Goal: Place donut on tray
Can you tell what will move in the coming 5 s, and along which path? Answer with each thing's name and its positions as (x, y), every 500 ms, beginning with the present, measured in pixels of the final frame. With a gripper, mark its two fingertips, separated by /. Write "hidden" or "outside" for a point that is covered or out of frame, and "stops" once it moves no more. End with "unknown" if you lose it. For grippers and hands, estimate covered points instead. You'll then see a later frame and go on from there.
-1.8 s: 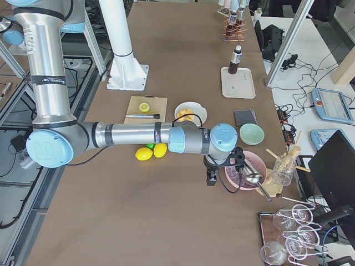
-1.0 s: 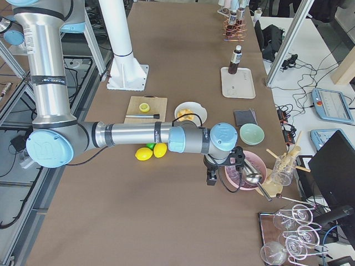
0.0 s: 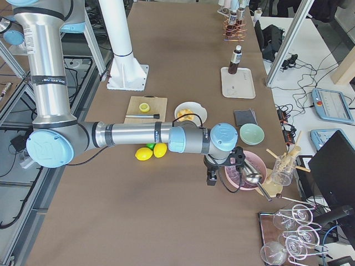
white plate: (191, 114) (191, 114) (191, 114) (191, 114) (191, 114) (191, 114) (191, 114) (191, 114) (191, 114) (194, 111) (197, 108)
robot gripper: (211, 185)/(212, 180) (210, 185)/(211, 181) (210, 186)/(211, 182) (211, 178)/(212, 174) (211, 168)/(212, 164) (204, 153)/(204, 148) (196, 137)/(196, 133) (189, 134)/(190, 130) (188, 135)/(189, 131) (189, 131)/(190, 128) (191, 127)/(192, 124)

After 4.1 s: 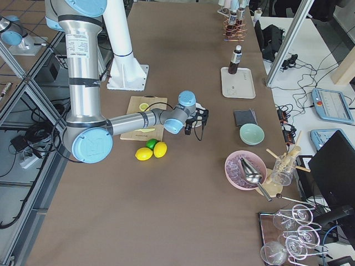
white plate: (191, 114) (194, 111) (198, 107) (202, 103) (214, 97) (226, 90) (234, 85) (237, 82) (239, 81) (239, 83) (239, 84)
golden glazed donut: hidden hidden hidden hidden hidden (232, 88) (234, 86) (236, 83) stops
robot gripper: (187, 135)/(189, 131) (189, 131)/(191, 127) (191, 127)/(192, 123) (194, 122)/(196, 119) (207, 113)/(208, 110) (219, 104)/(220, 101) (226, 97)/(227, 94) (228, 93)/(229, 90) (229, 90)/(230, 88) (228, 91)/(230, 88) (226, 91)/(227, 88)

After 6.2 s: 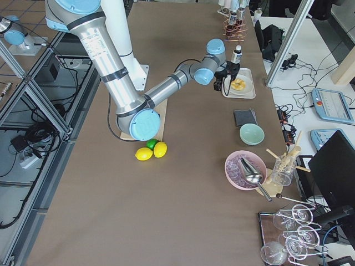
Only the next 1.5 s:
robot gripper: (217, 91)/(218, 88) (214, 127)/(216, 124) (212, 164)/(213, 160) (211, 195)/(212, 191)

